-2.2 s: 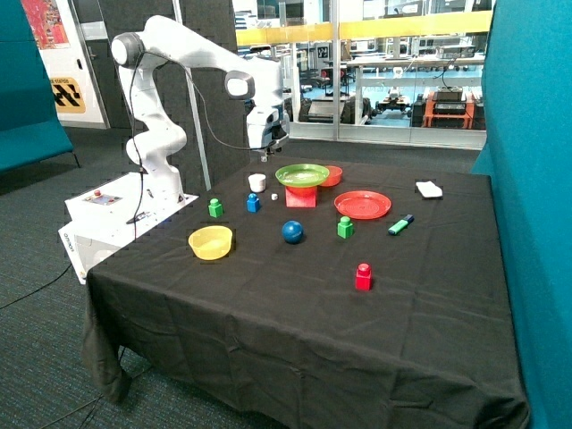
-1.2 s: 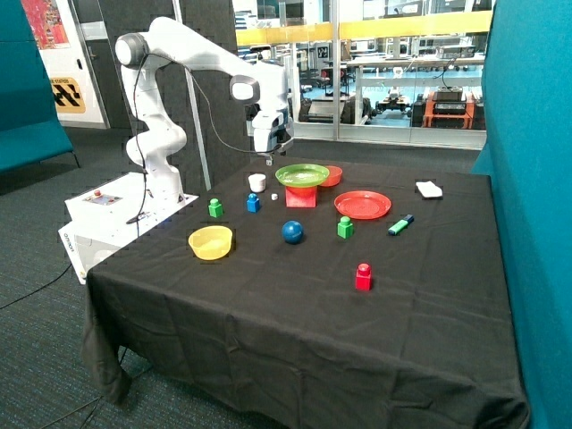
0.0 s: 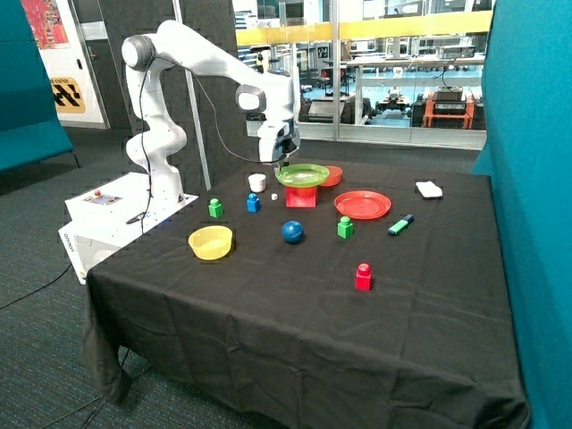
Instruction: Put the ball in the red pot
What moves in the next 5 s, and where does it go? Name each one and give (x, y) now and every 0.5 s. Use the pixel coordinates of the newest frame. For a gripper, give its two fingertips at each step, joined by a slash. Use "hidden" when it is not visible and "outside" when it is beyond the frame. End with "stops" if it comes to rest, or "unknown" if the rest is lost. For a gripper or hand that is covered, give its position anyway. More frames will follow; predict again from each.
gripper: (280, 172)/(287, 167) (280, 175)/(287, 170) (281, 180)/(288, 176) (282, 183)/(288, 178) (283, 183)/(289, 178) (284, 185)/(289, 180) (284, 186)/(290, 182) (287, 185)/(288, 184) (287, 184)/(288, 184) (289, 178)/(290, 178) (294, 169)/(294, 168)

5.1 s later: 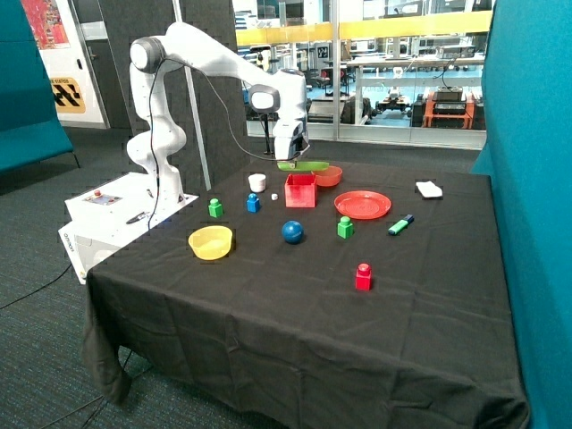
green plate: (303, 166) (305, 161) (306, 156) (303, 152) (298, 149) (294, 149) (292, 151) (292, 153) (288, 156) (286, 159) (285, 163)
gripper: (295, 167)/(295, 167) (300, 162)/(300, 162) (303, 158)/(304, 158) (302, 153)/(302, 153) (299, 150)/(299, 150) (296, 150)/(296, 149) (296, 150)/(296, 150) (297, 153)/(297, 153) (293, 156)/(293, 156) (290, 160)/(290, 160) (289, 164)/(289, 164)

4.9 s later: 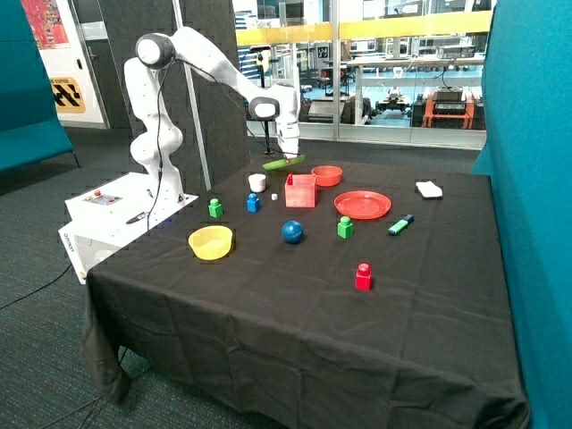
gripper: (289, 163)/(289, 163) (289, 167)/(289, 166) (291, 170)/(291, 169) (292, 171)/(292, 171) (293, 170)/(293, 170) (293, 170)/(293, 169) (294, 171)/(291, 166) (296, 165)/(293, 159) (300, 155)/(296, 150) (299, 150)/(298, 146) (295, 153)/(295, 149)

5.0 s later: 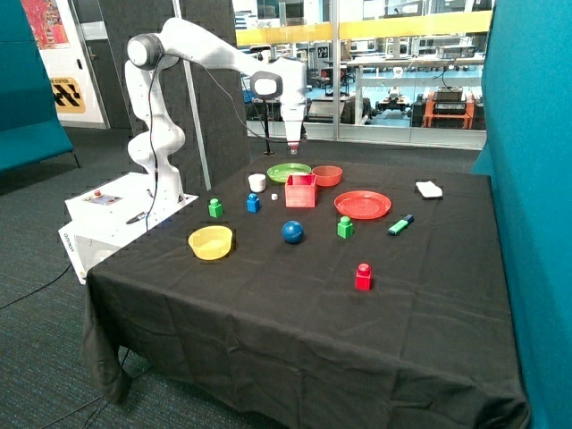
gripper: (295, 153)/(295, 149) (296, 159)/(297, 153) (296, 164)/(299, 158) (294, 169)/(297, 162) (288, 175)/(294, 169) (286, 182)/(292, 174) (289, 189)/(296, 181) (289, 195)/(296, 187) (280, 201)/(289, 193) (275, 207)/(286, 198) (276, 210)/(286, 200)

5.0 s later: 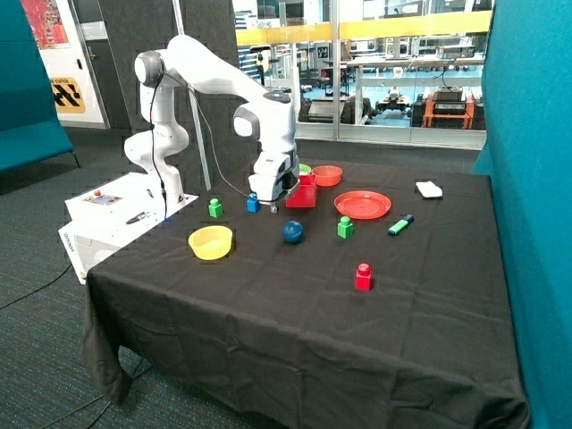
gripper: (276, 210)/(286, 200) (277, 212)/(288, 200) (273, 218)/(287, 206) (271, 221)/(285, 209) (272, 224)/(284, 212) (275, 225)/(287, 213) (280, 227)/(292, 215) (281, 229)/(292, 217) (281, 230)/(292, 218) stops

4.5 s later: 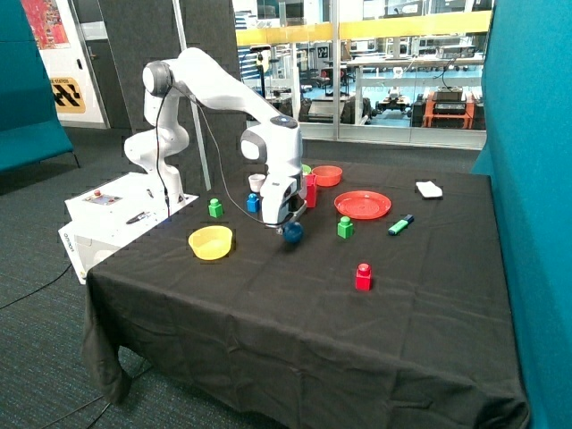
blue ball: (292, 231) (292, 232) (291, 232) (292, 232) (293, 232) (294, 230) (293, 227) (293, 220) (294, 207) (295, 194) (299, 182)
gripper: (282, 231)/(292, 220) (281, 234)/(292, 222) (280, 235)/(292, 224) (281, 236)/(292, 224) (285, 230)/(290, 226) (285, 228)/(289, 224) (285, 224)/(287, 222) (285, 217)/(286, 216) (286, 204)/(288, 203) (287, 191)/(289, 190) (292, 179)/(293, 177)

